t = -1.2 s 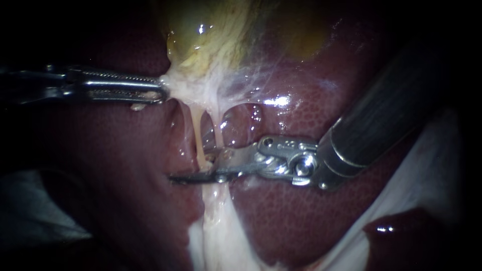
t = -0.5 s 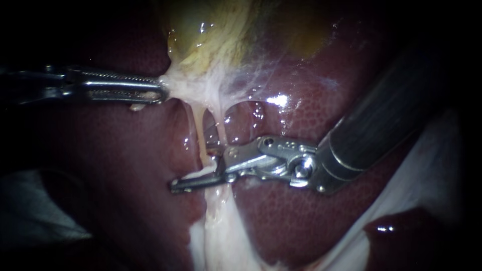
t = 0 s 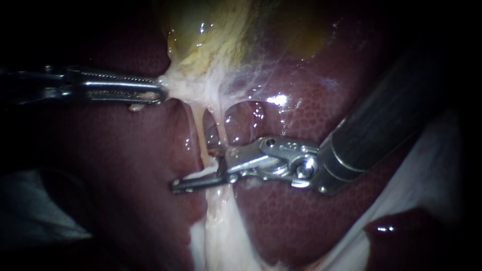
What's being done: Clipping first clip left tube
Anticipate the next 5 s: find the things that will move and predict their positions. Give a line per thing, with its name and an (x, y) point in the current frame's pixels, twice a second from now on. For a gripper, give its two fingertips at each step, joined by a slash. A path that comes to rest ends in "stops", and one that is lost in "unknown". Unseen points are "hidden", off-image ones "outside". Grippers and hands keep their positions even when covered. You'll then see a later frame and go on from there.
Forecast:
white surgical clip: (202, 168) (210, 168) (218, 171) (226, 174) (224, 180) (220, 185) (216, 189) (217, 196) (210, 198) (202, 198) (198, 199)
right gripper: (172, 187)/(206, 151) (181, 189)/(211, 153) (190, 191)/(215, 157) (197, 195)/(216, 160) (198, 203)/(207, 166) (196, 211)/(196, 172) (194, 216)/(188, 181) (201, 225)/(186, 192) (194, 227)/(178, 193) (184, 227)/(170, 192) (176, 227)/(165, 195)

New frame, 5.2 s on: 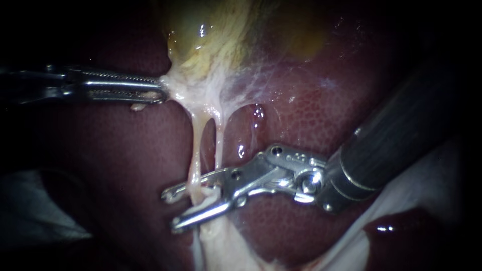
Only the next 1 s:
right gripper: (173, 227)/(163, 196) (166, 216)/(161, 202) (166, 216)/(163, 206)

